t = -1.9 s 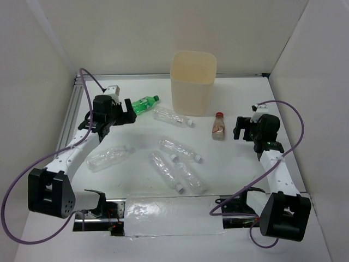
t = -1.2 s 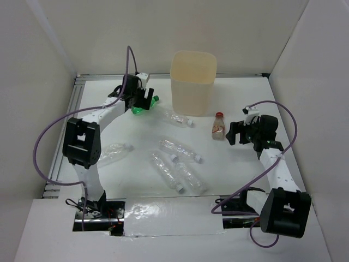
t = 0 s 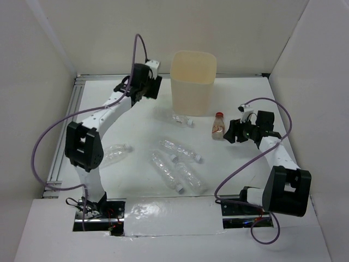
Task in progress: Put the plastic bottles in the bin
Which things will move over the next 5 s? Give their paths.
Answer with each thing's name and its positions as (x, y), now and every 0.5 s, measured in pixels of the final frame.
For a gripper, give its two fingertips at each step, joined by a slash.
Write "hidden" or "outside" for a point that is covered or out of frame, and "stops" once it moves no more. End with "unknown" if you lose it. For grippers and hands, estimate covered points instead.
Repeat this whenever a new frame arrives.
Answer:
green plastic bottle: hidden (177, 55) (186, 77) (185, 88) stops
small bottle with red cap: (219, 127) (219, 127) (219, 126) (222, 124) (216, 94) (208, 57) (191, 78) hidden hidden hidden hidden
clear plastic bottle: (110, 157) (110, 157) (110, 157) (110, 158) (110, 158) (110, 158) (109, 152) (108, 148) (108, 149) (121, 130) (167, 66)
robot's left gripper: (145, 87)/(157, 92) (179, 62)/(192, 66) (180, 61)/(197, 65) (141, 104)/(159, 109) (129, 145)/(146, 136) (113, 157)/(122, 140) (110, 166)/(114, 149) (113, 156)/(113, 137) (107, 161)/(107, 145) (114, 140)/(119, 130) (172, 62)/(181, 58)
robot's right gripper: (223, 136)/(233, 133) (220, 130)/(232, 127) (215, 127)/(229, 125) (215, 127)/(225, 126) (235, 75)/(249, 72) (202, 61)/(213, 55) (191, 66)/(204, 57) (193, 85)/(205, 76) (199, 89)/(210, 78) (205, 113)/(208, 108) (208, 147)/(213, 137)

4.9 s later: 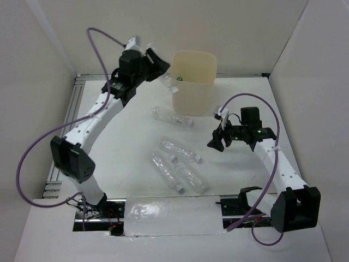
clear plastic bottle: (162, 70) (187, 54) hidden hidden hidden hidden hidden hidden hidden hidden hidden
clear plastic bottle: (179, 150) (179, 150) (179, 150) (172, 144) (156, 80) (188, 52) (188, 79) (188, 80) hidden hidden (188, 80)
clear plastic bottle: (166, 172) (166, 172) (166, 172) (166, 172) (168, 172) (168, 173) (167, 175) (179, 131) (189, 73) hidden (202, 81)
robot's left gripper: (160, 70)/(169, 65) (180, 54)/(192, 51) (166, 66)/(185, 64) (135, 133)/(153, 129) (142, 165)/(158, 156) (150, 164)/(167, 156) (152, 165)/(165, 160) (163, 117)/(178, 113) (171, 46)/(186, 40) (170, 58)/(188, 54) (131, 71)/(154, 69)
robot's right gripper: (207, 145)/(213, 134) (201, 151)/(207, 138) (183, 154)/(190, 142) (174, 151)/(177, 145) (160, 94)/(165, 84) (184, 64)/(198, 54) (202, 70)/(216, 61) (215, 132)/(219, 125) (206, 158)/(210, 142) (191, 167)/(194, 152) (179, 181)/(183, 166)

